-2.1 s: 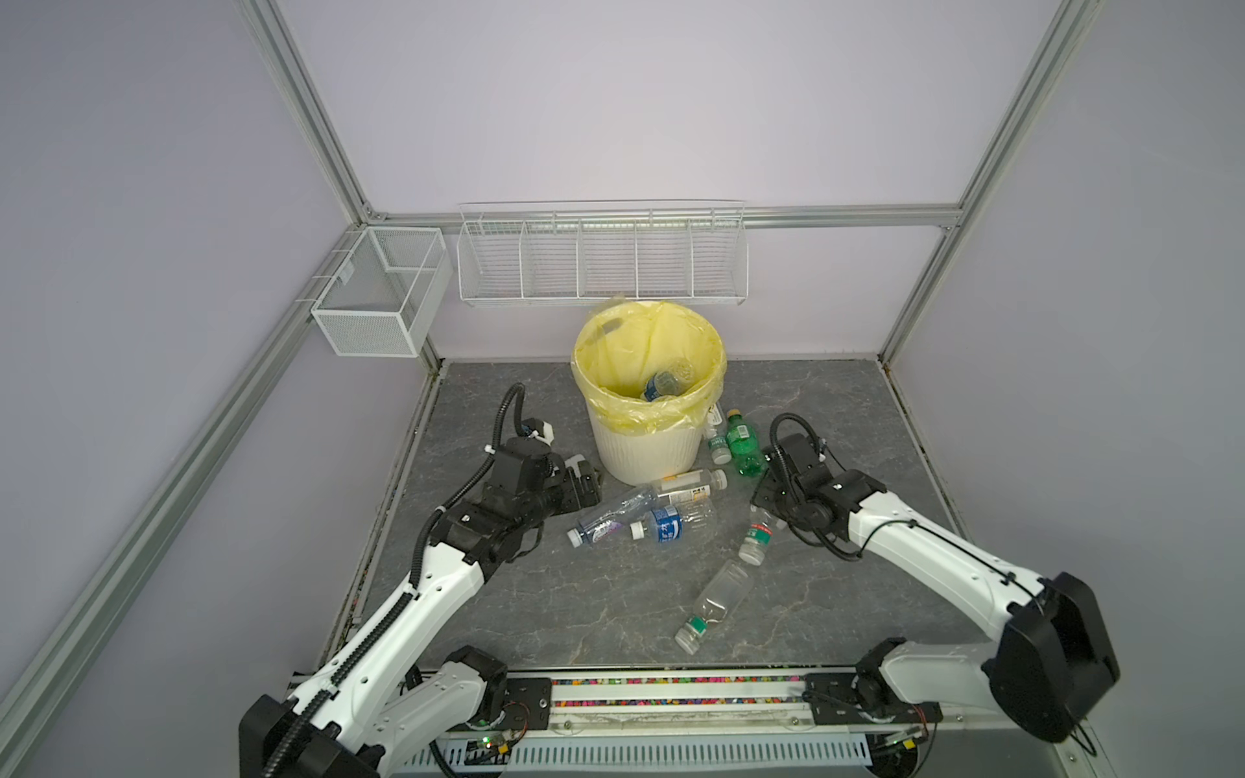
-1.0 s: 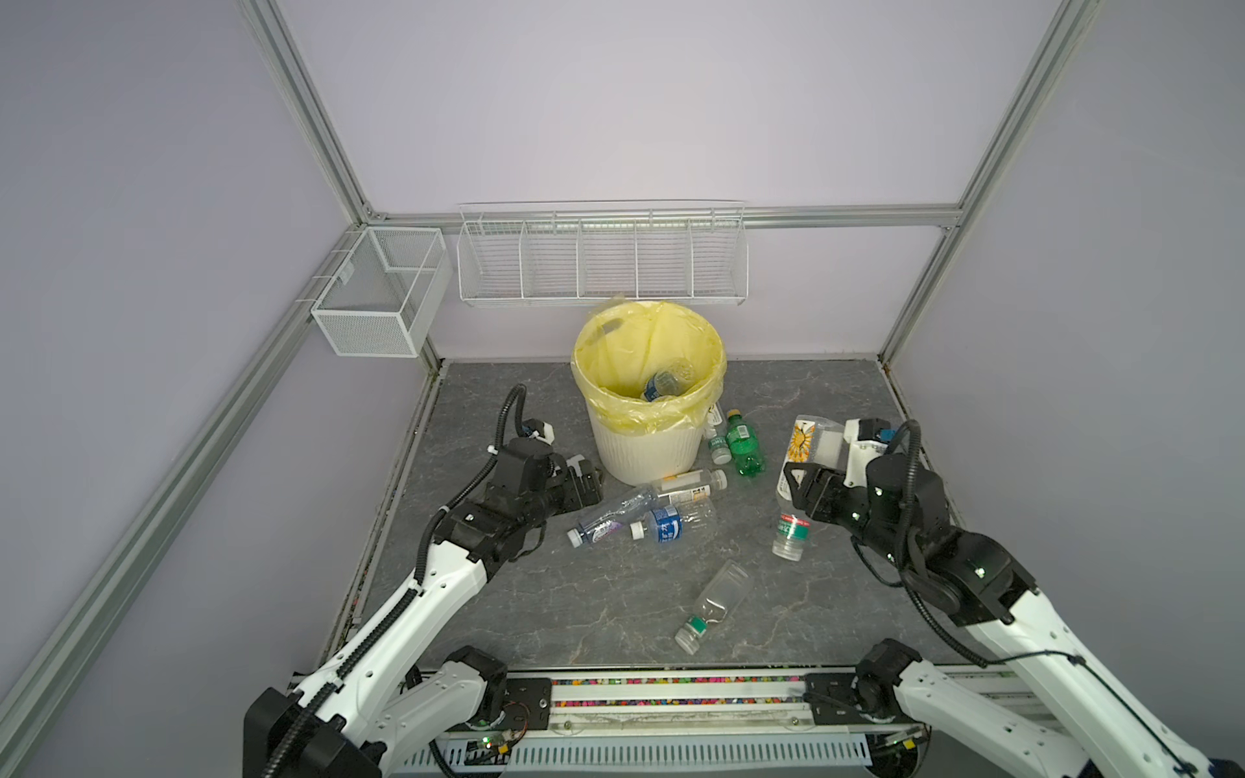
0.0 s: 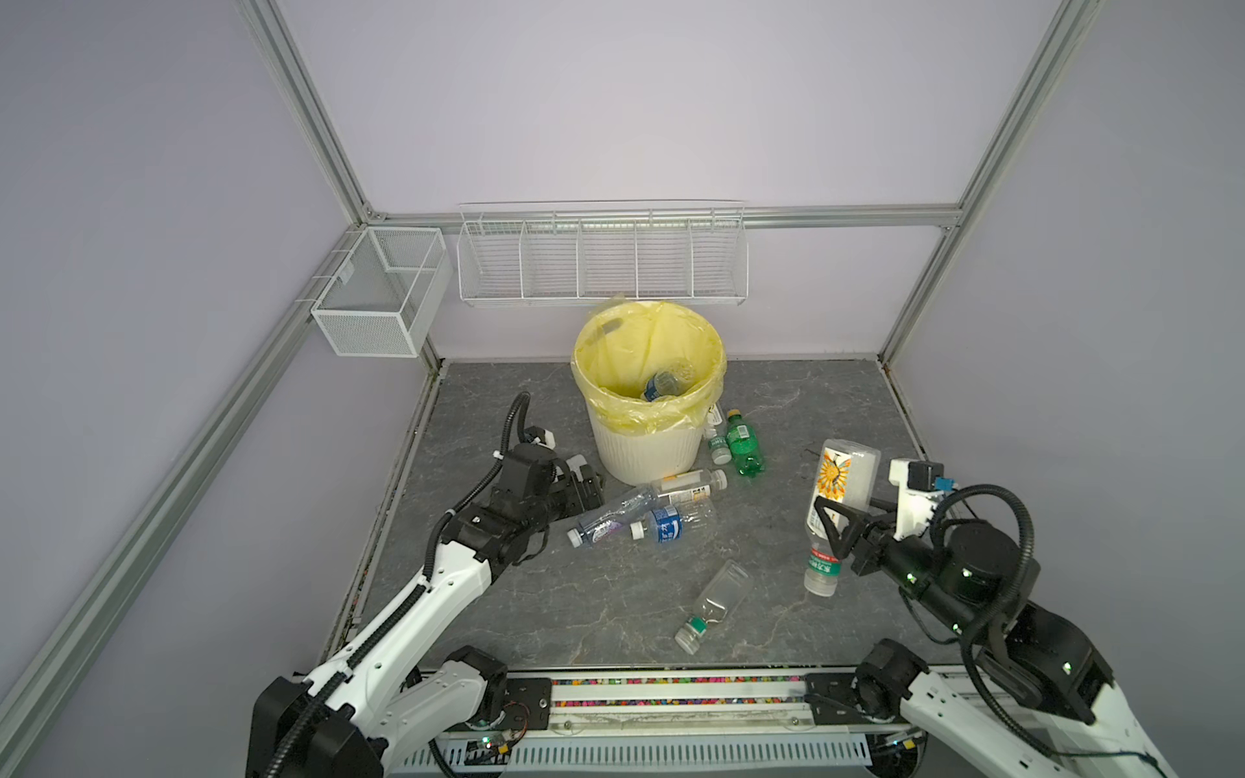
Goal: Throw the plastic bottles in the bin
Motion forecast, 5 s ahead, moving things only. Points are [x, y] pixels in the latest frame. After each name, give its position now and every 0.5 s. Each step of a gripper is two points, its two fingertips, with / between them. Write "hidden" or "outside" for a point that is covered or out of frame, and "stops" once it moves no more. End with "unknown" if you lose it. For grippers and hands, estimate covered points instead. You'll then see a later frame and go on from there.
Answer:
clear bottle with orange label: [837, 513] [784, 403] [622, 364] [648, 366] stops
left gripper: [599, 477]/[601, 504] [599, 477]/[601, 504] [599, 477]/[601, 504] [601, 473]/[605, 500] [606, 471]/[610, 499] [610, 469]/[614, 498] [617, 478]/[621, 508] [644, 506]/[640, 539] [663, 548]/[652, 580] [696, 571]/[680, 606] [743, 607]/[723, 639]
right gripper: [817, 502]/[840, 552] [765, 385]/[786, 434] [671, 307]/[679, 344] [774, 414]/[786, 463] [783, 452]/[793, 497] [792, 489]/[801, 530] [792, 500]/[800, 539] [794, 504]/[800, 543] [798, 506]/[802, 545] [799, 510]/[803, 549] [806, 512]/[810, 552]

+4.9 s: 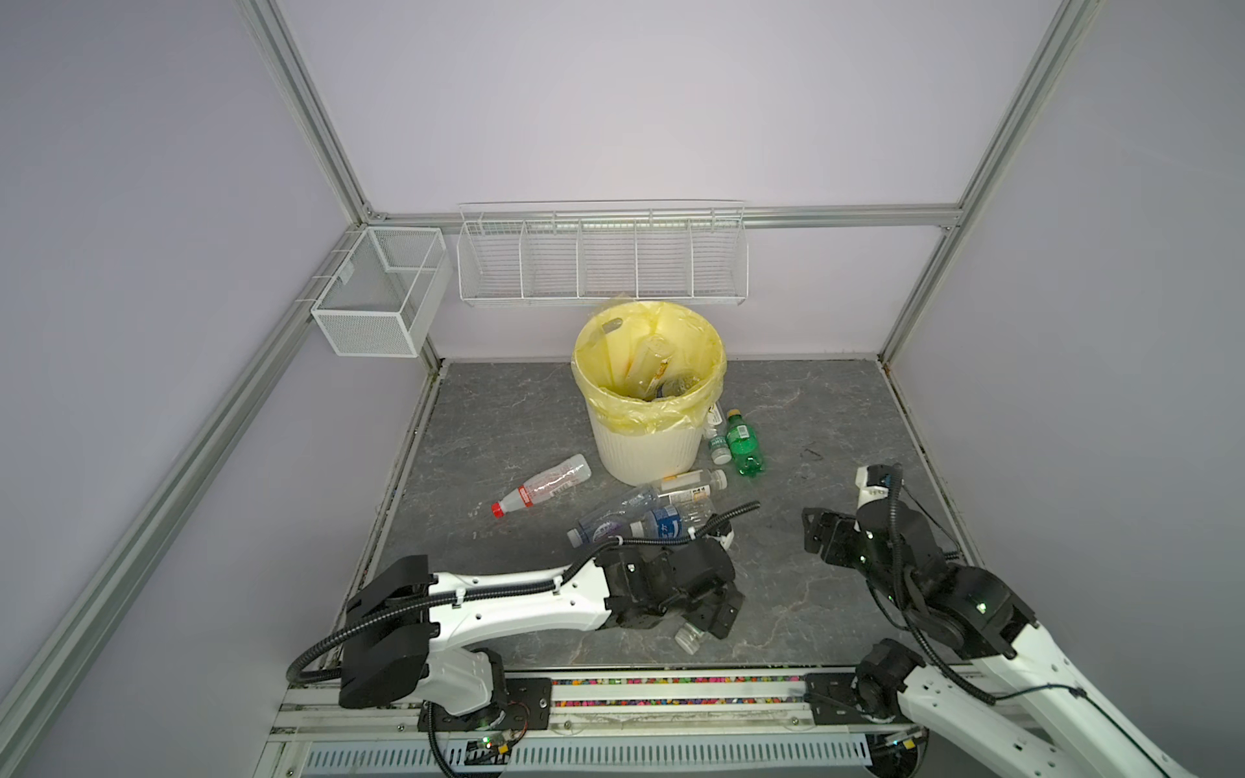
clear bottle with green label: [712, 605] [712, 605] [716, 607] [715, 601] [706, 547] [681, 511] [616, 482] [568, 478] [591, 386] [659, 378] [659, 383]
left gripper: [741, 601]/[722, 636] [749, 630]/[729, 652] [710, 626]/[733, 648] [707, 619]/[726, 635] [687, 571]/[709, 587] [656, 537]/[683, 549] [599, 496]/[635, 494] [553, 497]/[590, 488] [577, 400]/[614, 394] [666, 320]/[669, 362] [603, 371]/[598, 423]
right gripper: [803, 512]/[807, 550] [817, 515]/[819, 556] [827, 519]/[829, 562] [830, 523]/[832, 566] [822, 520]/[823, 560] [805, 514]/[805, 552] [788, 508]/[788, 546] [781, 506]/[781, 543] [775, 502]/[775, 539] [785, 504]/[786, 541] [791, 507]/[790, 544]

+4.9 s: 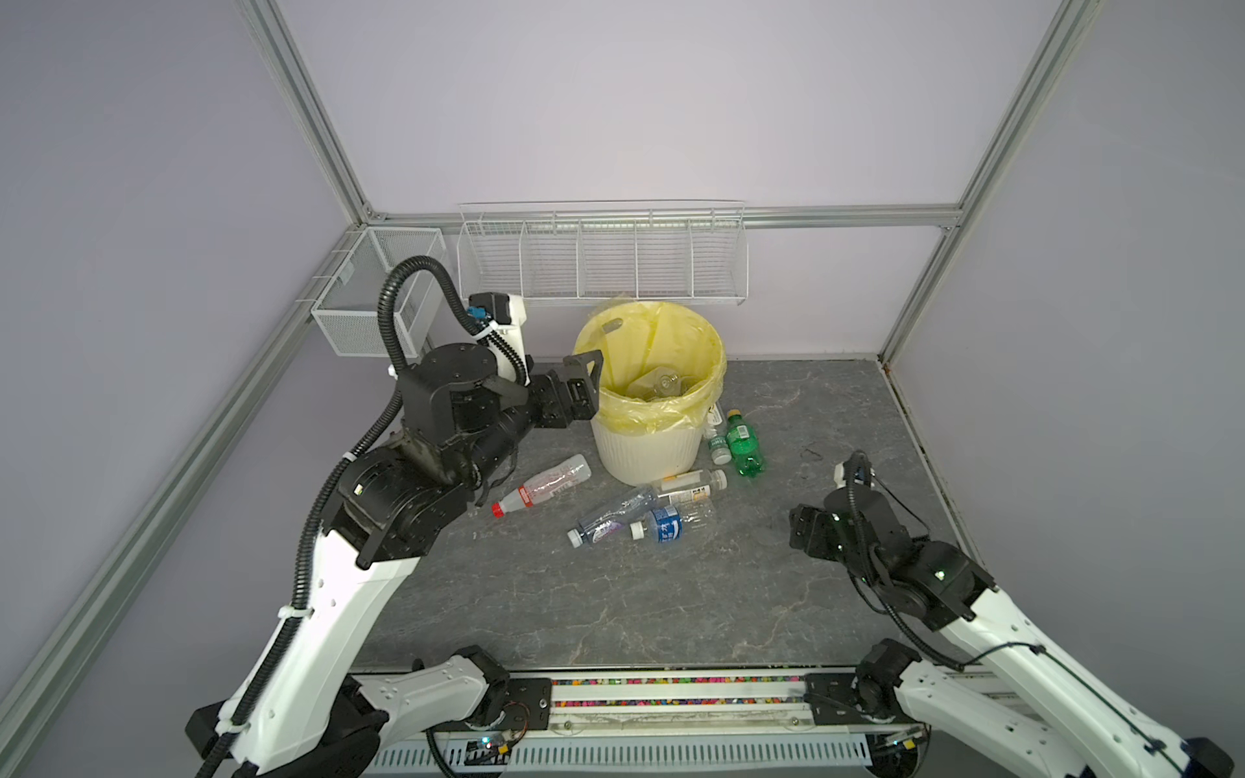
green bottle with yellow cap: [743, 443] [743, 443] [743, 443] [743, 443] [743, 443] [743, 443] [744, 444] [751, 447] [757, 451] [768, 449] [778, 430]
left gripper: [601, 352]/[595, 407] [613, 449]/[609, 488] [616, 460]/[616, 497] [620, 471]/[623, 506] [619, 468]/[623, 505] [617, 469]/[622, 505] [614, 472]/[620, 507] [612, 477]/[620, 511] stops
right gripper: [792, 510]/[792, 547] [786, 496]/[784, 533] [764, 467]/[765, 500] [742, 438]/[745, 468] [733, 426]/[736, 455] [730, 427]/[734, 455] [731, 431]/[735, 458] [738, 438]/[742, 465] [746, 444]/[749, 471] [755, 448]/[757, 477] [763, 440]/[768, 470]

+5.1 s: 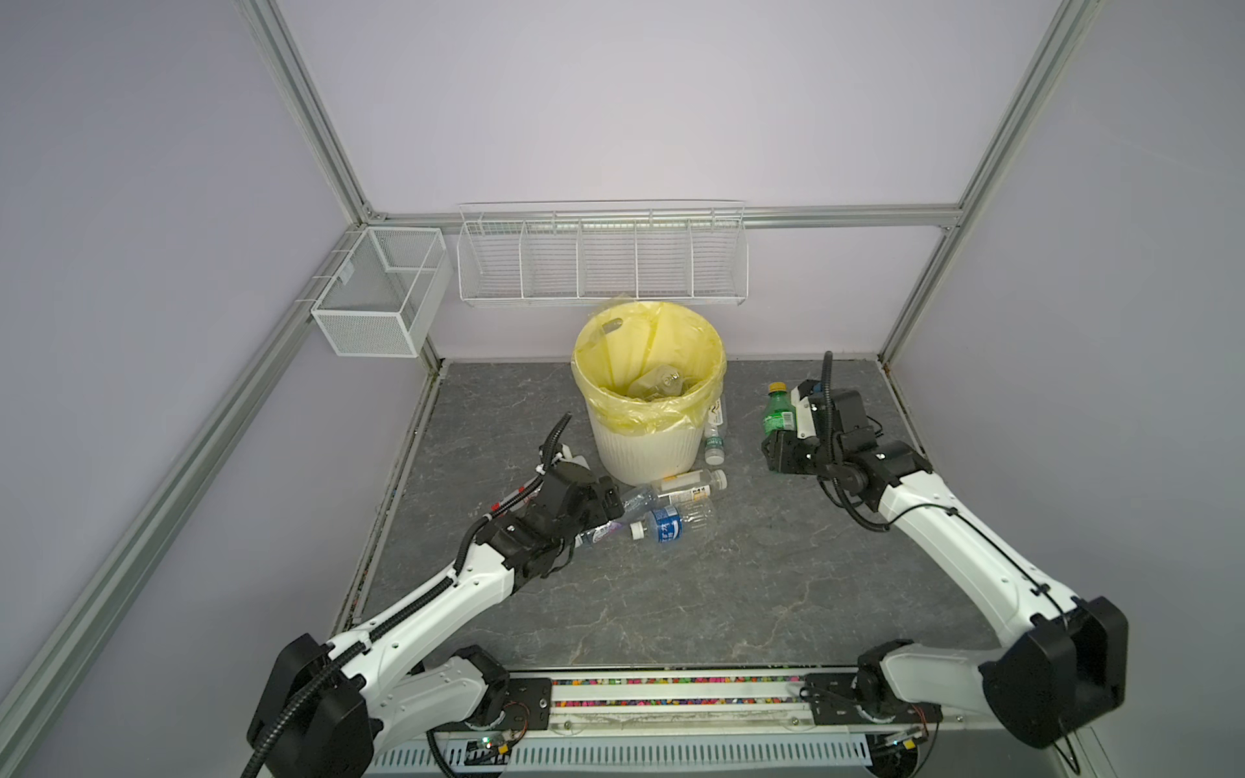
green bottle with yellow cap: [780, 426] [780, 412] [777, 407] [792, 418] [725, 371] [665, 377] [617, 381] stops
left gripper: [613, 482]/[622, 513] [613, 480]/[622, 513] [613, 480]/[622, 513] [612, 480]/[622, 513] [611, 481]/[620, 515] [611, 486]/[619, 520] [612, 491]/[620, 527] [619, 497]/[624, 533] [628, 501]/[630, 539] [645, 502]/[642, 540] [670, 514]/[659, 548]
right gripper: [765, 438]/[770, 469] [760, 431]/[773, 467] [756, 425]/[774, 467] [769, 440]/[793, 485] [719, 395]/[743, 436] [724, 405]/[743, 445] [728, 416]/[744, 457] [732, 433]/[748, 473] [736, 448]/[751, 487] [741, 451]/[754, 490] [747, 460]/[761, 499]

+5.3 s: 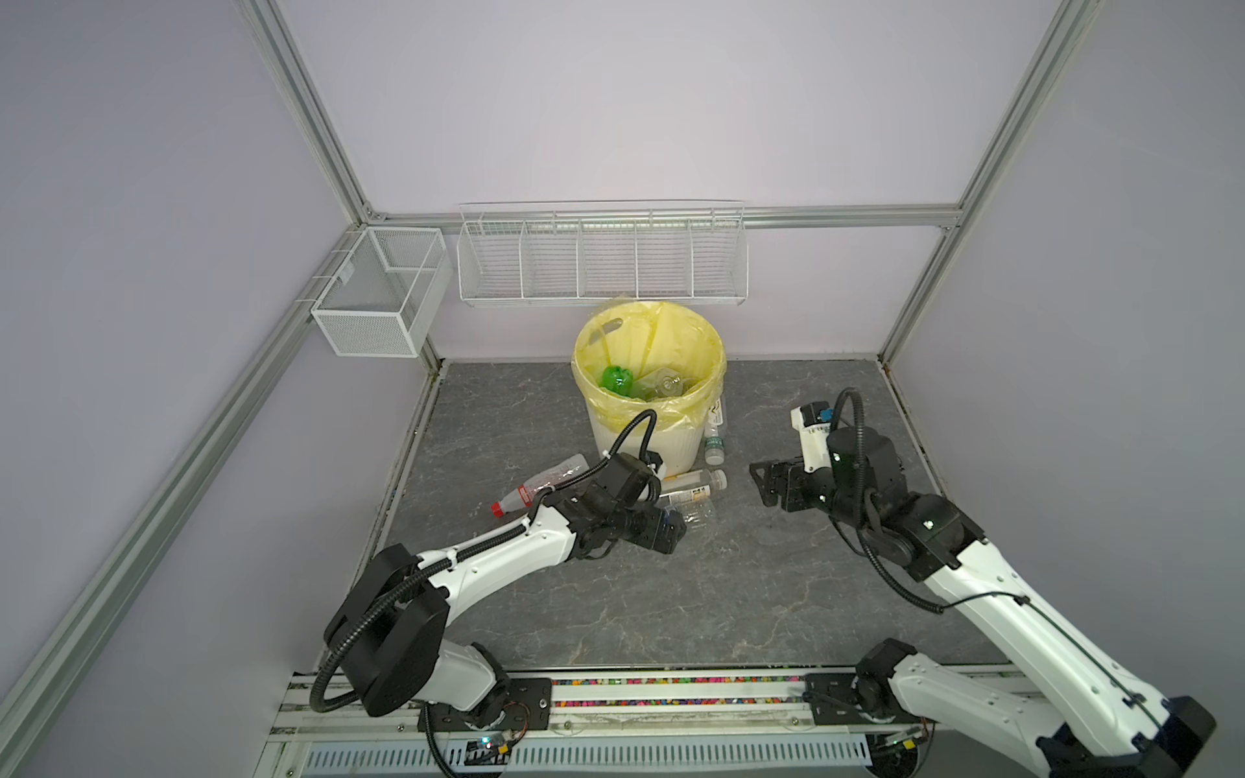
clear bottle with blue label: [675, 523] [675, 523] [675, 523] [675, 523] [675, 524] [675, 531] [676, 537] [683, 538] [698, 526] [711, 498] [701, 464]
left gripper: [685, 521]/[669, 552] [697, 523]/[681, 554] [709, 525]/[693, 556] [715, 528]/[698, 559] [717, 532]/[698, 563] [715, 531]/[696, 562] [707, 542]/[690, 571] [696, 548]/[679, 575] [700, 541]/[683, 567] [703, 520]/[686, 549] [678, 488]/[676, 521]
right gripper: [751, 465]/[765, 504] [755, 463]/[768, 502] [759, 462]/[771, 501] [761, 460]/[772, 499] [761, 459]/[773, 498] [765, 459]/[777, 499] [767, 461]/[779, 502] [769, 463]/[781, 504] [775, 468]/[786, 510] stops

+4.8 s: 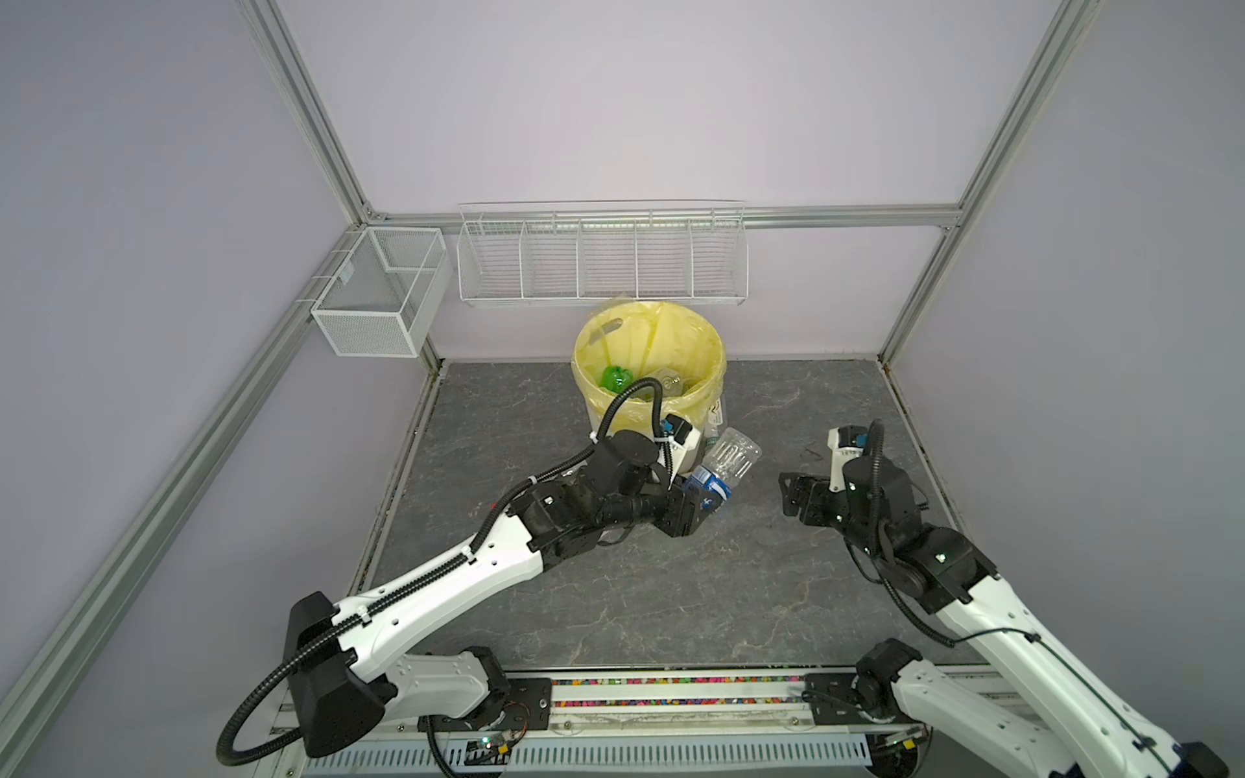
clear bottle with blue label: [716, 475] [677, 450] [623, 462] [583, 446] [593, 373] hidden hidden hidden hidden hidden hidden
left gripper: [700, 500]/[685, 533] [645, 474]/[663, 505] [598, 490]/[625, 502] [565, 477]/[600, 474] [588, 384]/[612, 394] [615, 346]/[611, 391] [621, 407]/[614, 450] [614, 449]/[610, 488] [609, 468]/[608, 505] [605, 485]/[608, 520] [601, 498]/[607, 531]
right gripper: [780, 475]/[786, 513] [776, 469]/[781, 507] [767, 467]/[771, 503] [761, 464]/[763, 500] [765, 465]/[766, 502] [769, 470]/[771, 507] [761, 471]/[763, 506] [756, 454]/[756, 489] [743, 435]/[742, 467] [728, 417]/[725, 445] [716, 403]/[712, 428]

